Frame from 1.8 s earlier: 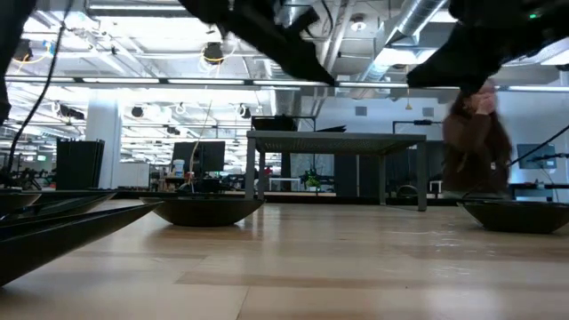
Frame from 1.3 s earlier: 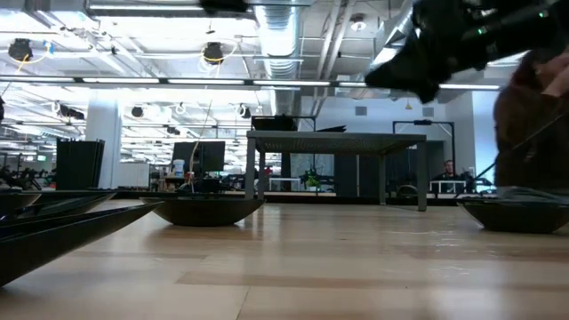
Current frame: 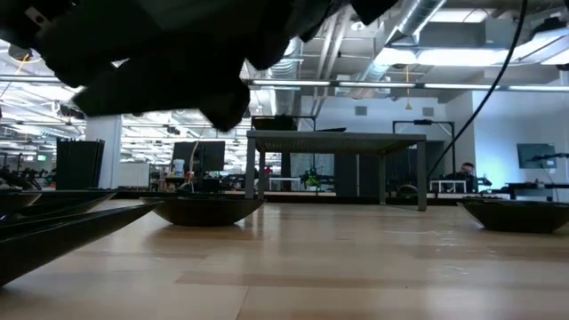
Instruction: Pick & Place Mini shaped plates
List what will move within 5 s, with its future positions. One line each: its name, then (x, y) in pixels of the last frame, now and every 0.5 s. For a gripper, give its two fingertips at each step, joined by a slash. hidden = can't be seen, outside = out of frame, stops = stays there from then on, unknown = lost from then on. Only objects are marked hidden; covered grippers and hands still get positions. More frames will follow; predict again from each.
black shallow mini plate: (31, 242) (31, 242) (31, 242) (107, 166) (183, 90) (256, 40) (318, 96) (323, 117) (320, 122) (322, 127) (322, 131)
robot's left gripper: (144, 107)/(134, 99) (146, 106)/(135, 97) (146, 104)/(136, 95) (147, 104)/(136, 95) (148, 104)/(137, 95) (152, 98)/(142, 89) (155, 94)/(146, 84) stops
robot's right gripper: (54, 61)/(81, 108) (82, 173)/(105, 196) (102, 196)/(123, 215) (120, 209)/(121, 211) (130, 136)/(130, 136) (305, 25)/(305, 25) (345, 82)/(345, 82) (333, 113)/(333, 113) (334, 112)/(334, 112) (333, 112)/(337, 114) (329, 107)/(336, 110)

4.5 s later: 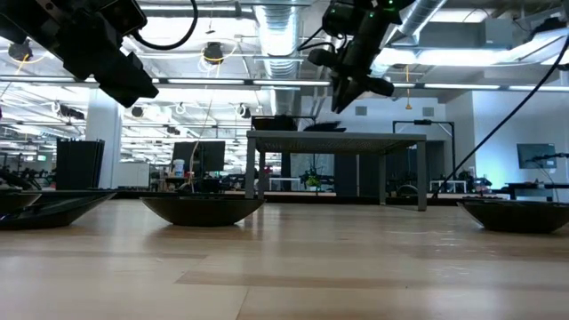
black shallow mini plate: (46, 210) (46, 210) (46, 210) (46, 210) (52, 208) (44, 210) (36, 160) (28, 110) (41, 73) (47, 56) (44, 49)
robot's left gripper: (155, 94)/(145, 84) (155, 94)/(146, 84) (140, 115)/(132, 102) (105, 195)/(98, 188) (77, 208)/(67, 203) (82, 214)/(78, 212) (100, 179)/(99, 178) (72, 121)/(70, 119) (85, 92)/(84, 91) (99, 66)/(97, 64) (100, 65)/(96, 60)
robot's right gripper: (333, 112)/(337, 114) (329, 107)/(336, 110) (311, 35)/(315, 40) (282, 39)/(282, 52) (251, 18)/(251, 32) (234, 72)/(237, 84) (195, 71)/(195, 83) (120, 76)/(121, 73) (122, 73)/(120, 65) (119, 68)/(117, 61) (116, 63)/(115, 58)

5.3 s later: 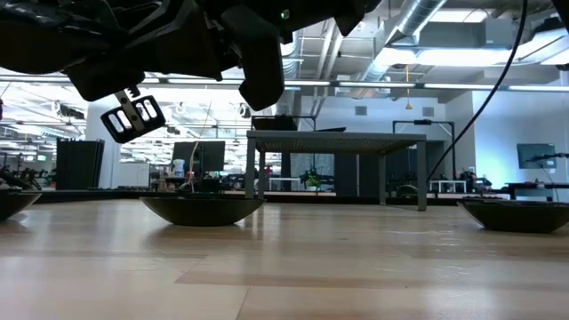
black shallow mini plate: (43, 44) (39, 41) (40, 44) (40, 41) (52, 55) (118, 50) (183, 45) (286, 62) (323, 93) (322, 108) (317, 118)
robot's left gripper: (97, 61)/(94, 56) (96, 60)/(93, 55) (96, 60)/(94, 57) (95, 60)/(93, 57) (117, 80)/(106, 64) (161, 100)/(150, 81) (180, 43)/(169, 24) (180, 0)/outside (180, 4)/outside (196, 18)/(187, 1) (205, 18)/(197, 2)
robot's right gripper: (114, 60)/(112, 54) (113, 57)/(111, 51) (111, 56)/(108, 47) (105, 46)/(103, 41) (106, 49)/(105, 47) (97, 31)/(97, 30) (163, 47)/(163, 46) (315, 53)/(314, 52) (336, 85)/(334, 84) (334, 98)/(332, 97) (332, 108)/(329, 106)

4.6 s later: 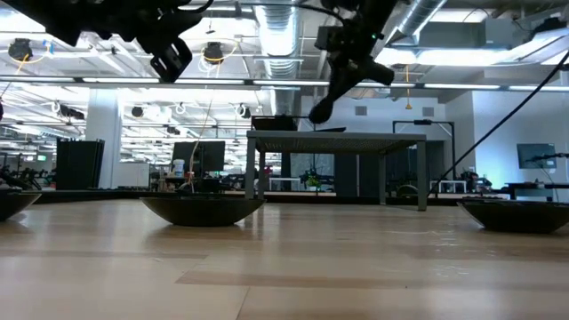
black shallow mini plate: (321, 110) (315, 120) (312, 126) (312, 126) (312, 126) (308, 127) (302, 125) (312, 120) (331, 113) (327, 119) (326, 124)
robot's right gripper: (332, 101)/(330, 99) (331, 107)/(329, 105) (316, 95)/(313, 94) (320, 114)/(315, 112) (317, 116)/(314, 114) (312, 135)/(309, 133) (312, 135)/(312, 135) (320, 121)/(320, 120) (336, 119)/(336, 119) (330, 121)/(329, 121) (330, 122)/(329, 120)

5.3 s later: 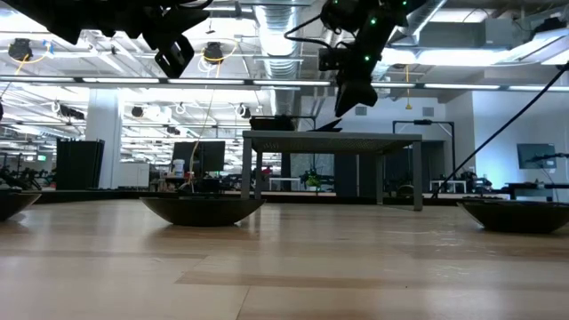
black oval mini plate: (203, 212) (203, 212) (203, 212) (203, 212) (203, 212) (203, 212) (203, 212) (231, 203) (333, 116) (374, 98) (368, 121)
robot's left gripper: (207, 14)/outside (207, 14)/outside (207, 14)/outside (207, 13)/outside (208, 13)/outside (205, 23)/(195, 10) stops
robot's right gripper: (336, 116)/(335, 112) (338, 124)/(338, 121) (329, 119)/(329, 117) (311, 74)/(309, 73) (314, 67)/(312, 70) (233, 155)/(230, 156) (225, 213)/(221, 208) (235, 199)/(235, 198) (345, 91)/(345, 91) (384, 97)/(384, 97) (368, 123)/(368, 123)

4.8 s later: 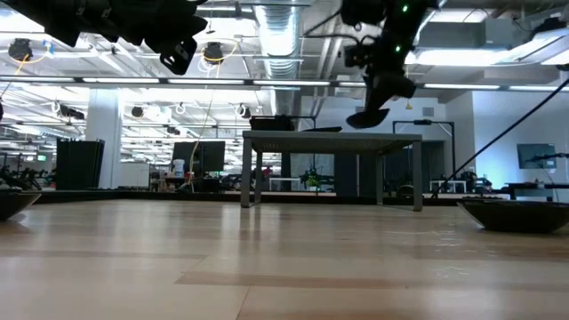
black oval mini plate: (367, 118) (368, 126) (370, 131) (370, 131) (370, 131) (370, 131) (370, 131) hidden (370, 131) stops
black oval mini plate: (519, 216) (519, 216) (519, 216) (519, 216) (519, 216) (519, 216) (519, 215) (387, 130) (365, 92) (379, 102) (380, 115)
robot's left gripper: (205, 23)/(195, 11) (205, 23)/(195, 11) (206, 21)/(196, 8) (208, 12)/outside (208, 12)/outside (210, 6)/outside stops
robot's right gripper: (365, 116)/(365, 116) (366, 126)/(366, 125) (366, 124)/(365, 121) (378, 80)/(379, 85) (518, 141)/(503, 145) (553, 222)/(533, 216) (551, 225)/(549, 225) (393, 122)/(393, 122) (359, 80)/(359, 80) (370, 96)/(370, 96) (367, 104)/(370, 105)

